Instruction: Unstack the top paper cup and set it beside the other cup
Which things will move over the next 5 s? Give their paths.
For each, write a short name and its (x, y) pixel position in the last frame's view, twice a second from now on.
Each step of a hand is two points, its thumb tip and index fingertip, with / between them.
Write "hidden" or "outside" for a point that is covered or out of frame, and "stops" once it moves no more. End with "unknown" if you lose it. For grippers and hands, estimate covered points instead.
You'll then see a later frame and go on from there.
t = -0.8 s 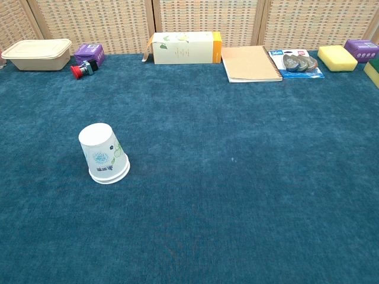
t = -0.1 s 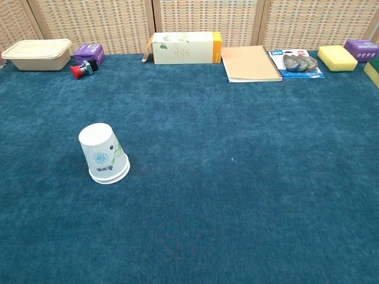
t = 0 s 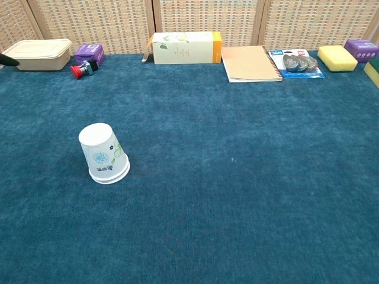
white paper cup with blue starburst and lettering: (104, 151) (104, 151) (104, 151) (104, 151) (103, 147) (79, 104) (49, 87) (57, 135) (65, 147) (68, 149) (68, 150)
silver and black robot hand: (0, 112)/(18, 63) (41, 133)/(69, 87) (78, 150)/(111, 110) (86, 149)/(110, 123) (86, 144)/(107, 120) (56, 98)/(79, 71) (23, 80)/(46, 54) (36, 131)/(57, 107) (46, 143)/(66, 120) (50, 145)/(76, 108) (15, 127)/(42, 60)

